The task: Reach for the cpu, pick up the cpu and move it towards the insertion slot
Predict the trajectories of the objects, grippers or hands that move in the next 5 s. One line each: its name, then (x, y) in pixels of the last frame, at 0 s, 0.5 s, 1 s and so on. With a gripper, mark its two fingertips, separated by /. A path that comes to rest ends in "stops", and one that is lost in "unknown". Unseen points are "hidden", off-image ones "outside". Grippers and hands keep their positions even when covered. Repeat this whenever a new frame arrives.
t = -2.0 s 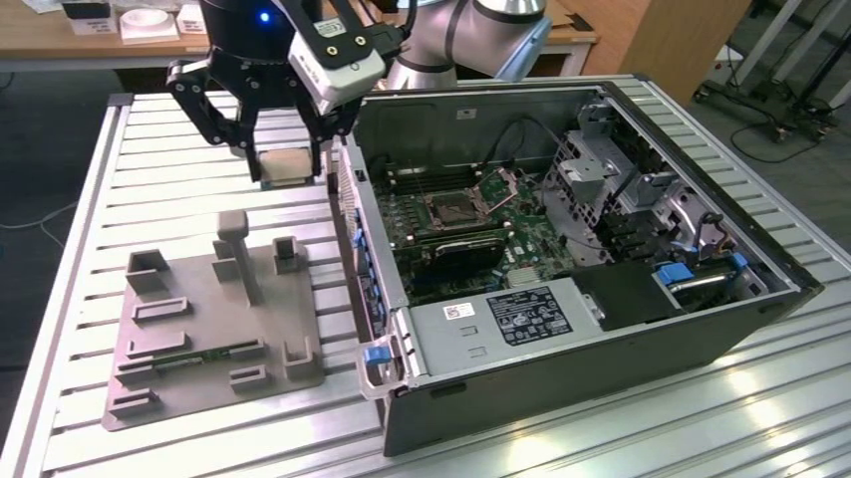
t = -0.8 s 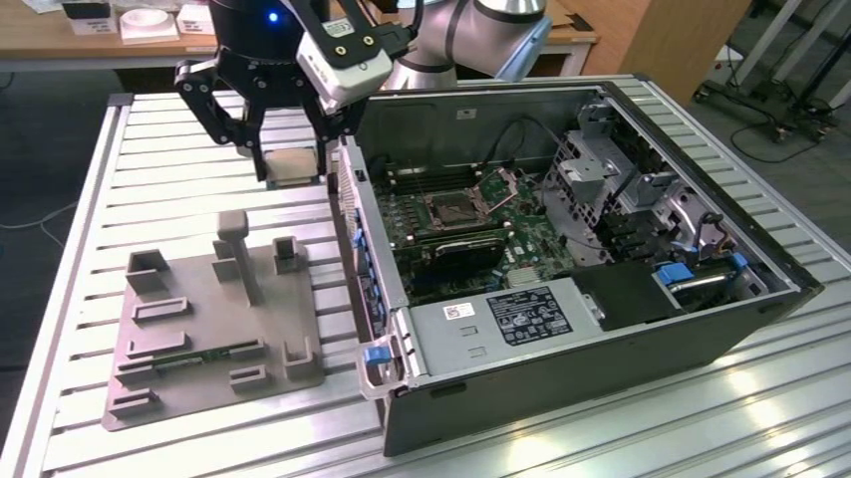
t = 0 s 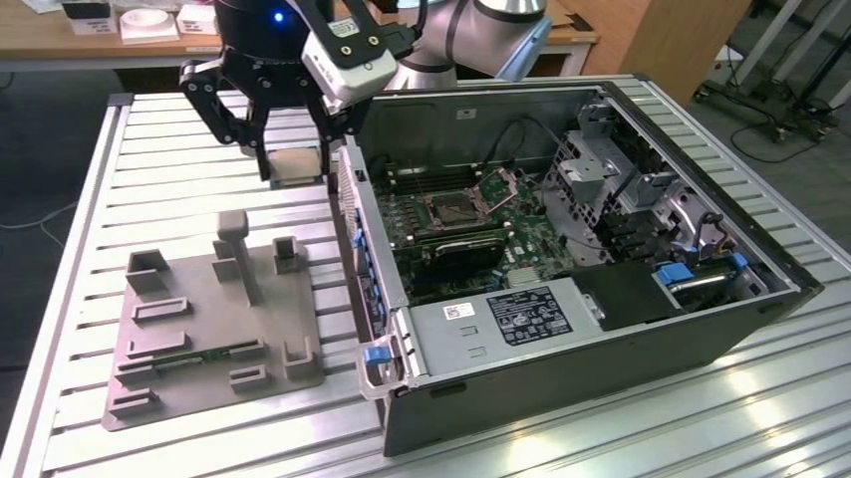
silver square CPU: (295, 166) (297, 166) (300, 166) (303, 166) (305, 165) (308, 165) (310, 165) (312, 165) stops
gripper: (325, 167)/(274, 171) (327, 167)/(276, 171) (330, 166)/(279, 171) (332, 166)/(281, 170) (334, 166)/(284, 170) (336, 166)/(286, 170) (338, 166)/(288, 170) (340, 166)/(290, 170) stops

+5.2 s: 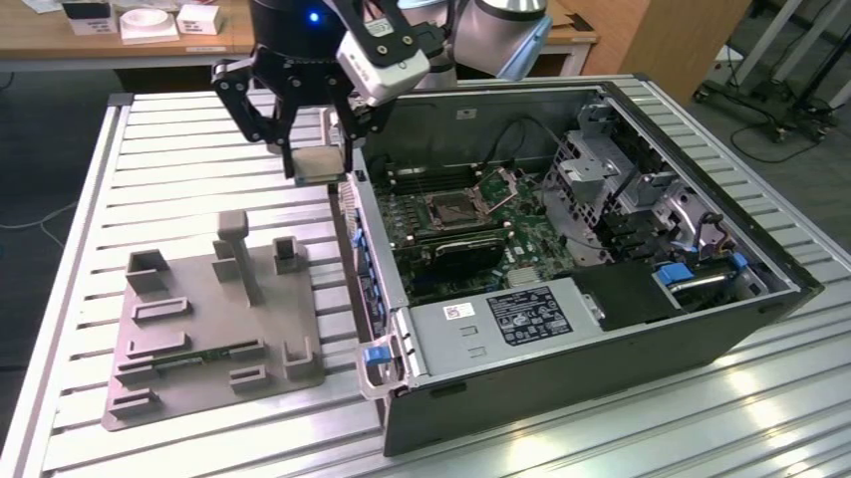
silver square CPU: (319, 165) (321, 164) (324, 164) (326, 163) (329, 163) (331, 163) (333, 163) (335, 163) (337, 162) stops
gripper: (347, 165)/(298, 169) (350, 165)/(300, 169) (352, 165)/(303, 169) (354, 164)/(305, 168) (357, 164)/(308, 168) (359, 164)/(310, 168) (361, 164)/(312, 168) (363, 164)/(314, 168) (365, 164)/(316, 167) stops

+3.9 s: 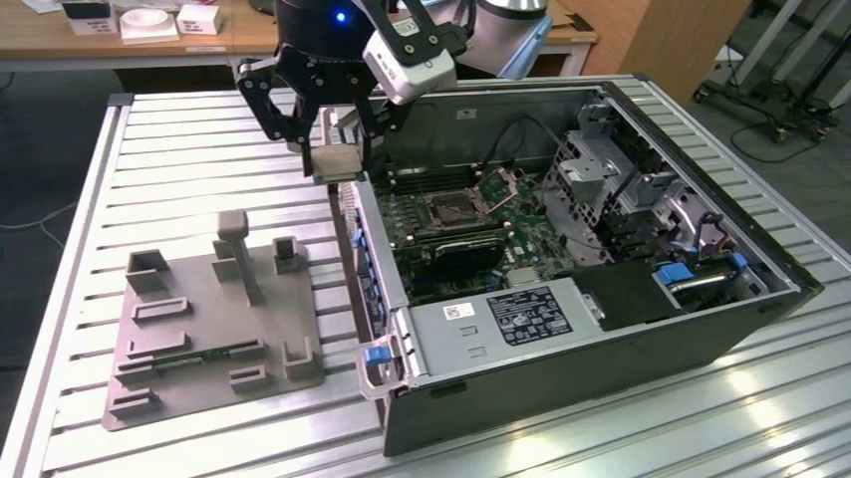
silver square CPU: (336, 162) (339, 162) (342, 162) (345, 162) (347, 162) (350, 162) (354, 162) (360, 161) (364, 161) stops
gripper: (364, 164)/(316, 168) (367, 163)/(319, 167) (369, 163)/(321, 167) (372, 163)/(324, 167) (374, 163)/(326, 167) (377, 163)/(329, 166) (380, 162)/(332, 166) (387, 162)/(340, 166) (390, 162)/(343, 165) stops

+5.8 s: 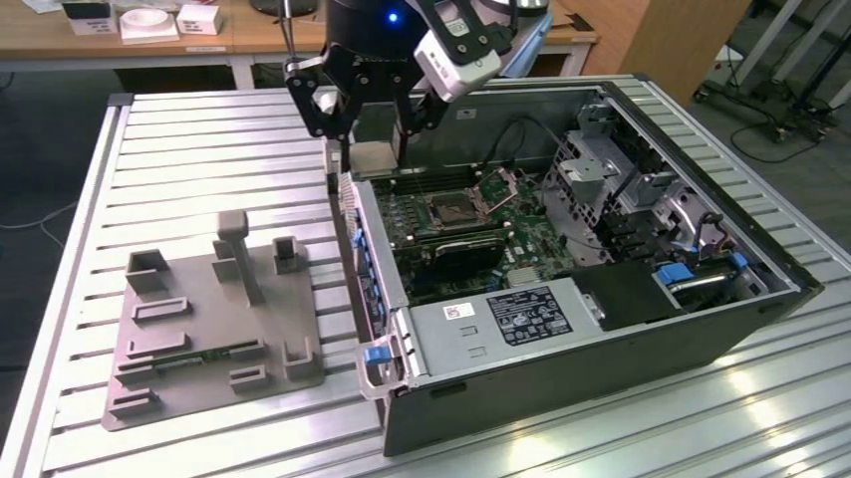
silver square CPU: (372, 159) (374, 159) (376, 159) (378, 158) (379, 158) (381, 158) (383, 158) (386, 158) stops
gripper: (398, 161)/(352, 165) (400, 161)/(354, 165) (401, 161)/(355, 164) (403, 161)/(357, 164) (404, 160)/(358, 164) (406, 160)/(360, 164) (408, 160)/(362, 164) (411, 160)/(365, 164) stops

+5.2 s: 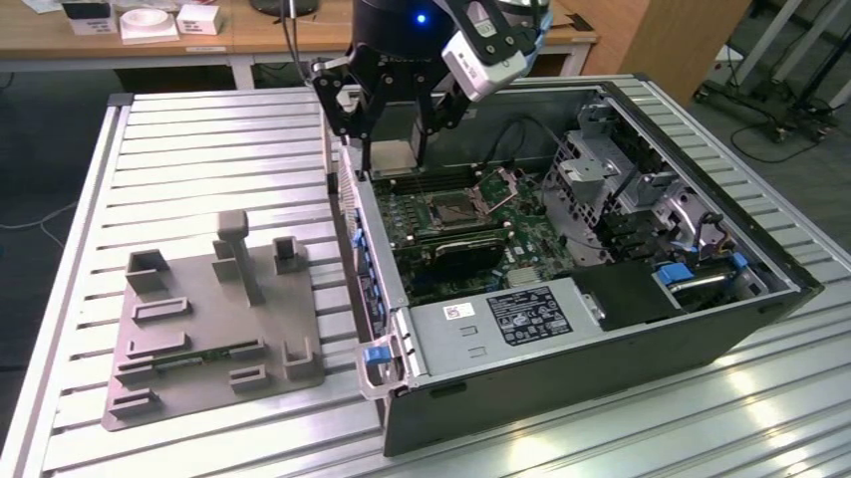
silver square CPU: (392, 158) (394, 158) (396, 158) (408, 157) (418, 156) stops
gripper: (417, 160)/(371, 164) (417, 160)/(372, 164) (421, 160)/(376, 164) (432, 159)/(388, 163) (443, 159)/(400, 162) stops

